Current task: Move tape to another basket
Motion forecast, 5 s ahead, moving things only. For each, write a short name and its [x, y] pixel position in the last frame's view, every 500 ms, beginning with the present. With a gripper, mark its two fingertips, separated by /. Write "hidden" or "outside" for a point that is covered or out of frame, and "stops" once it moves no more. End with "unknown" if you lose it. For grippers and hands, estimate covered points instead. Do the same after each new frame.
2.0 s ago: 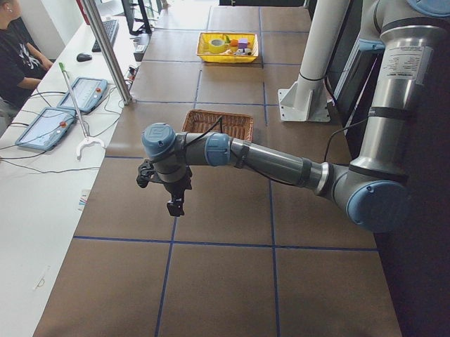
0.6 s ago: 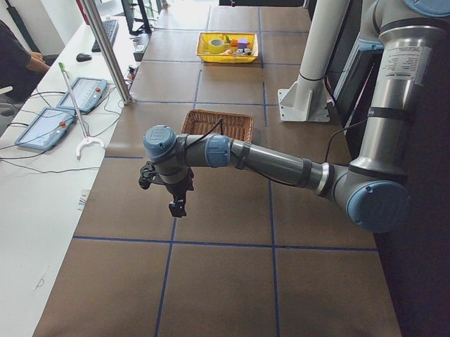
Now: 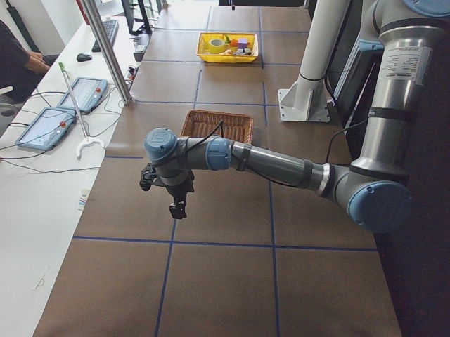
yellow tape roll: [217, 46] [217, 46] [217, 46] [216, 45] [215, 44] [214, 42] [214, 42] [217, 45] [223, 39] [229, 30] [234, 24]
robot's left gripper: [184, 216]/[192, 193] [184, 215]/[191, 192] [183, 213]/[191, 190] [183, 213]/[191, 190] [183, 212]/[191, 190] [184, 201]/[192, 178] [192, 160]/[199, 141] [209, 104]/[213, 86] [216, 74]/[220, 56] [224, 52]/[225, 32] [235, 34]/[233, 13]
robot's right gripper: [233, 11]/[230, 6] [224, 24]/[222, 19] [218, 37]/[217, 32] [218, 43]/[217, 38] [218, 46]/[217, 42] [216, 43]/[216, 42] [215, 44]/[215, 44] [222, 51]/[223, 51] [229, 44]/[230, 46] [232, 38]/[233, 40] [237, 35]/[238, 37]

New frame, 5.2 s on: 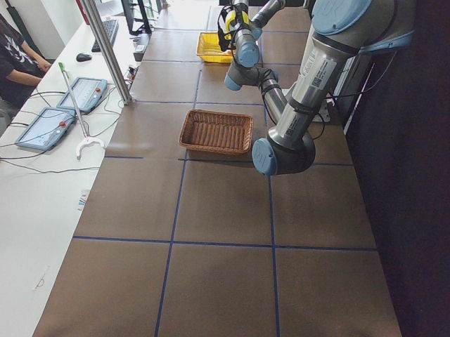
yellow tape roll: [236, 22] [241, 23] [245, 24] [245, 26] [244, 28] [240, 39] [236, 49] [232, 60] [222, 89] [221, 109] [220, 127]
robot's left gripper: [239, 30]/[236, 10] [240, 28]/[237, 8] [242, 29]/[239, 9] [244, 28]/[240, 10] [244, 26]/[242, 10] [246, 19]/[246, 19] [245, 19]/[245, 19] [229, 50]/[229, 50] [220, 84]/[220, 84] [221, 109]/[221, 109] [221, 129]/[221, 129]
robot's right gripper: [240, 34]/[241, 37] [245, 35]/[246, 38] [248, 37]/[249, 40] [249, 39]/[250, 42] [248, 40]/[249, 43] [247, 36]/[250, 46] [245, 31]/[250, 47] [230, 30]/[234, 43] [215, 25]/[218, 33] [211, 18]/[214, 23] [213, 20]/[215, 21]

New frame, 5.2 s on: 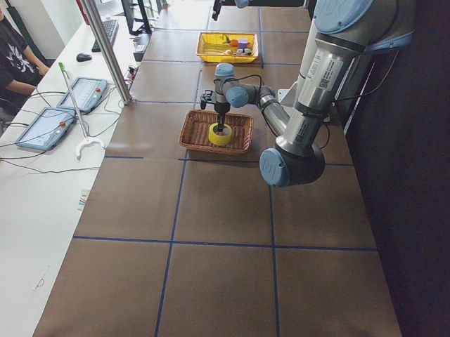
robot's left gripper: [221, 132]/[221, 132] [223, 131]/[223, 131] [221, 131]/[221, 131] [219, 130]/[220, 123] [207, 119]/[211, 106] [187, 140]/[196, 126] [167, 184]/[182, 166] [165, 218]/[180, 197] [171, 230]/[183, 208] [189, 233]/[199, 209] [202, 243]/[206, 218]
robot's right gripper: [214, 20]/[215, 22] [215, 21]/[216, 23] [215, 22]/[216, 23] [215, 22]/[216, 23] [213, 20]/[215, 21] [213, 11]/[212, 7] [221, 3]/outside [228, 3]/outside outside outside [237, 1]/outside

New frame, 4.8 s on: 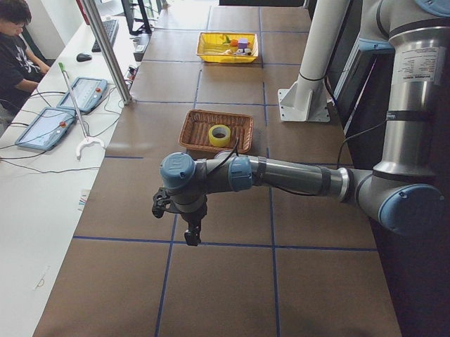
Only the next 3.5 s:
robot's left gripper: [198, 240]/[204, 215] [205, 246]/[208, 220] [211, 244]/[215, 218] [215, 240]/[218, 214] [214, 240]/[218, 214] [215, 243]/[218, 217] [212, 248]/[215, 222] [211, 247]/[214, 221]

